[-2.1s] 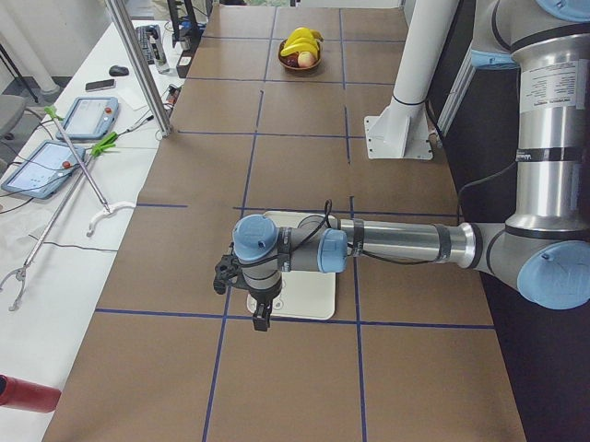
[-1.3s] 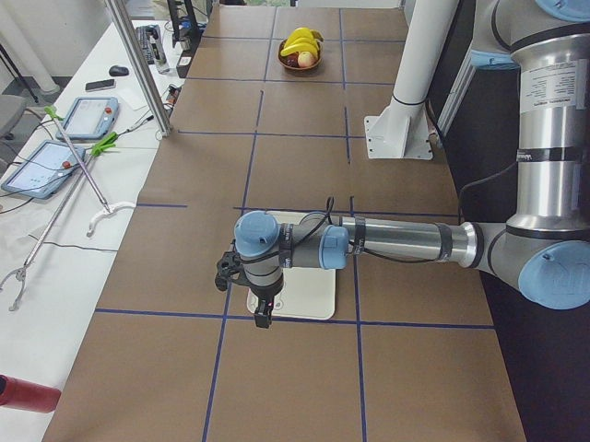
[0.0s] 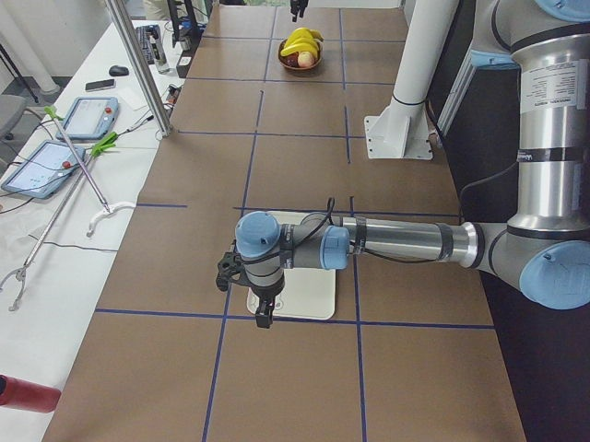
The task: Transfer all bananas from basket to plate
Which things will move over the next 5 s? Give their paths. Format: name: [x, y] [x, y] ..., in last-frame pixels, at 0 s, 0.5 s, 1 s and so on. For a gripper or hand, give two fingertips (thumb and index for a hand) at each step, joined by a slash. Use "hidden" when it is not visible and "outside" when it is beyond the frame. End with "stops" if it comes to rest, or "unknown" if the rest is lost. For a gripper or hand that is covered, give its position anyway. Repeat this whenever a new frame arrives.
large yellow banana: [299, 34] [299, 34] [299, 34] [298, 35] [297, 35] [291, 29] [285, 27] [280, 35] [277, 54] [282, 62] [289, 68]
human hand on the left: outside outside outside outside outside outside [28, 9]/[24, 13] [7, 8]/[4, 12] outside outside outside
human hand on the right: outside outside [136, 10]/[140, 14] [136, 15]/[140, 19] [135, 20]/[140, 24] [117, 16]/[122, 20] [86, 13]/[91, 18] [48, 17]/[54, 24] [28, 28]/[33, 34] [22, 31]/[27, 37] [18, 33]/[24, 38]
robot's left gripper: [268, 321]/[276, 288] [268, 321]/[276, 288] [268, 321]/[276, 288] [269, 321]/[276, 288] [269, 321]/[276, 288] [269, 319]/[277, 286] [250, 293]/[262, 264] [243, 263]/[253, 234] [253, 225]/[257, 198] [268, 171]/[261, 147] [277, 126]/[264, 105]
robot's right gripper: [295, 24]/[301, 19] [299, 31]/[305, 27] [300, 37]/[305, 32] [301, 39]/[304, 36] [300, 38]/[302, 36] [295, 30]/[296, 27] [287, 31]/[288, 28] [283, 42]/[283, 40] [284, 56]/[285, 55] [283, 64]/[284, 65] [285, 69]/[286, 71]

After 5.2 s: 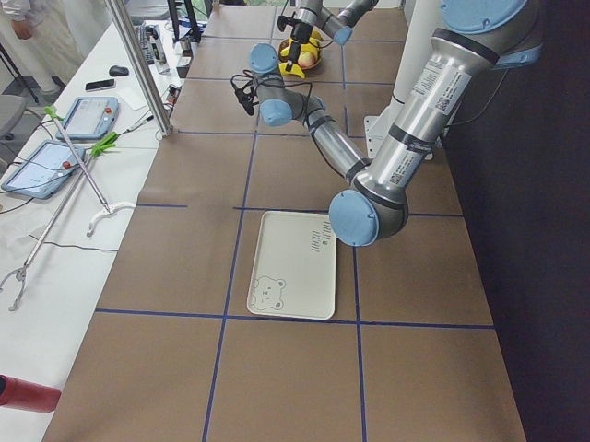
large yellow banana: [291, 70] [286, 87] [285, 94] [286, 95] [288, 95] [288, 96] [284, 121] [280, 149] [281, 193] [282, 238] [283, 283]
robot's left gripper: [280, 117]/[267, 97] [285, 103]/[271, 85] [291, 100]/[277, 83] [293, 101]/[281, 86] [291, 98]/[283, 89] [289, 98]/[284, 91] [286, 112]/[280, 105] [276, 150]/[271, 143] [279, 207]/[276, 199] [277, 256]/[275, 247] [277, 290]/[275, 280]
robot's right gripper: [287, 72]/[288, 74] [295, 84]/[295, 87] [298, 88]/[298, 91] [300, 88]/[300, 91] [303, 90]/[302, 92] [306, 87]/[304, 91] [299, 72]/[298, 77] [283, 62]/[284, 61] [281, 46]/[279, 41] [289, 30]/[284, 23] [293, 25]/[287, 18]

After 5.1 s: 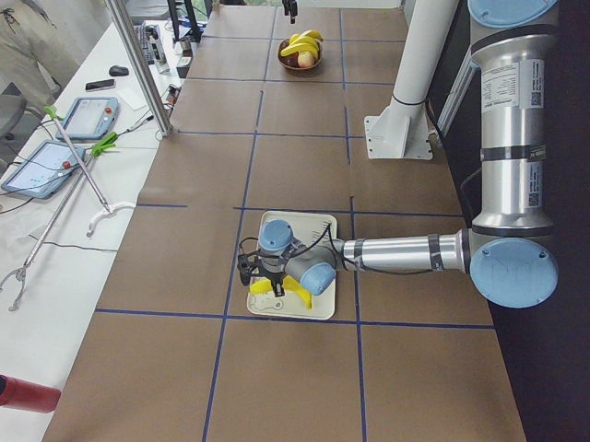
darker yellow banana: [308, 35] [308, 35] [308, 35] [308, 35] [308, 35] [304, 32] [297, 29] [286, 22] [277, 36] [274, 52] [285, 71]
robot's left gripper: [276, 293]/[274, 282] [269, 292]/[266, 266] [265, 286]/[262, 257] [264, 285]/[262, 256] [265, 286]/[262, 257] [265, 287]/[262, 258] [265, 286]/[262, 257] [263, 279]/[261, 250] [260, 254]/[258, 226] [260, 200]/[252, 174] [263, 150]/[250, 128]
robot's right gripper: [293, 25]/[287, 18] [294, 24]/[290, 17] [306, 27]/[300, 20] [312, 37]/[305, 30] [313, 40]/[308, 35] [312, 40]/[308, 37] [305, 30]/[302, 27] [293, 24]/[291, 21] [284, 36]/[283, 34] [283, 58]/[283, 56] [293, 78]/[293, 77]

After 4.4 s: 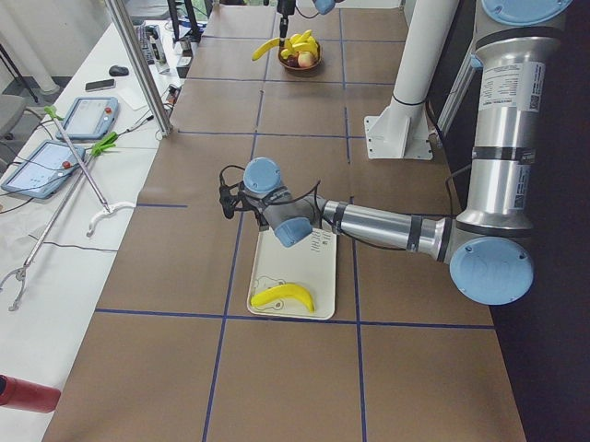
darker yellow banana: [271, 46] [282, 65] [292, 84] [298, 94] hidden hidden hidden hidden [290, 143] [275, 215] [275, 251]
robot's left gripper: [261, 216]/[255, 190] [261, 163]/[249, 140] [269, 131]/[254, 111] [280, 114]/[265, 95] [292, 112]/[278, 94] [296, 109]/[285, 96] [294, 108]/[287, 101] [291, 117]/[285, 111] [274, 151]/[269, 145] [271, 214]/[267, 207] [273, 259]/[269, 251]
robot's right gripper: [282, 50]/[282, 49] [289, 74]/[290, 73] [300, 88]/[300, 86] [308, 101]/[307, 99] [309, 103]/[309, 102] [309, 103]/[309, 102] [309, 100]/[309, 98] [303, 78]/[304, 76] [290, 67]/[292, 61] [288, 51]/[287, 41] [295, 37]/[291, 27]

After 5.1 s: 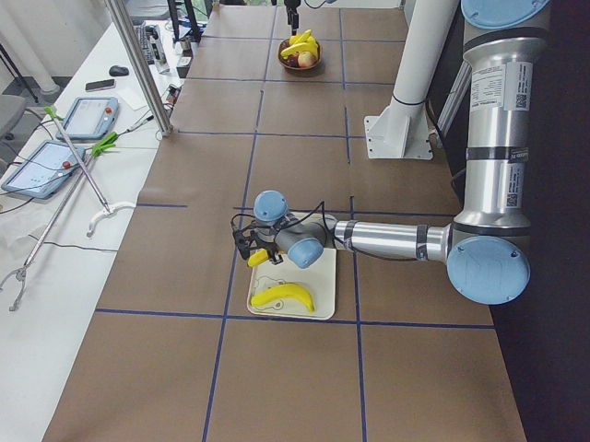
darker yellow banana: [275, 255] [281, 266] [285, 274] stops
straighter yellow banana: [302, 39] [302, 39] [302, 39] [302, 39] [302, 39] [302, 39] [299, 37] [294, 34] [288, 31] [281, 39] [273, 49]
robot's left gripper: [274, 262]/[271, 254] [275, 276]/[269, 251] [268, 263]/[262, 236] [267, 262]/[261, 235] [267, 262]/[261, 234] [267, 261]/[261, 234] [267, 262]/[262, 234] [267, 261]/[261, 234] [266, 259]/[260, 232] [261, 233]/[255, 206] [258, 191]/[248, 168]
robot's right gripper: [296, 36]/[292, 26] [301, 35]/[296, 25] [305, 39]/[299, 30] [306, 38]/[302, 31] [305, 39]/[303, 33] [306, 42]/[305, 37] [309, 44]/[307, 40] [306, 42]/[305, 39] [297, 32]/[295, 28] [282, 32]/[281, 27] [279, 50]/[277, 45]

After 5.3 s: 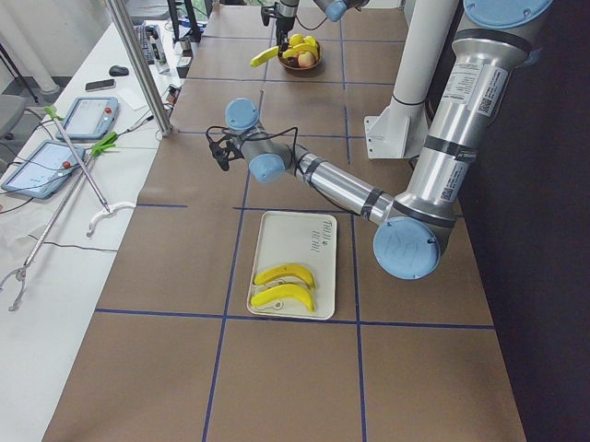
straighter yellow banana: [267, 55] hidden hidden [284, 95] [286, 96] [287, 97] [288, 98] [289, 99] [288, 101] [287, 110] [287, 118]
robot's left gripper: [259, 166]/[246, 146] [266, 136]/[251, 119] [276, 116]/[262, 101] [288, 105]/[273, 91] [293, 105]/[279, 92] [295, 106]/[281, 95] [292, 107]/[282, 98] [291, 107]/[283, 100] [290, 106]/[284, 101] [293, 109]/[281, 99] [293, 118]/[278, 105]
robot's right gripper: [281, 60]/[280, 55] [290, 76]/[289, 69] [296, 88]/[294, 80] [299, 97]/[298, 89] [300, 98]/[299, 90] [301, 99]/[300, 91] [301, 99]/[300, 91] [300, 98]/[298, 90] [299, 98]/[298, 90] [300, 99]/[298, 88] [302, 102]/[299, 83]

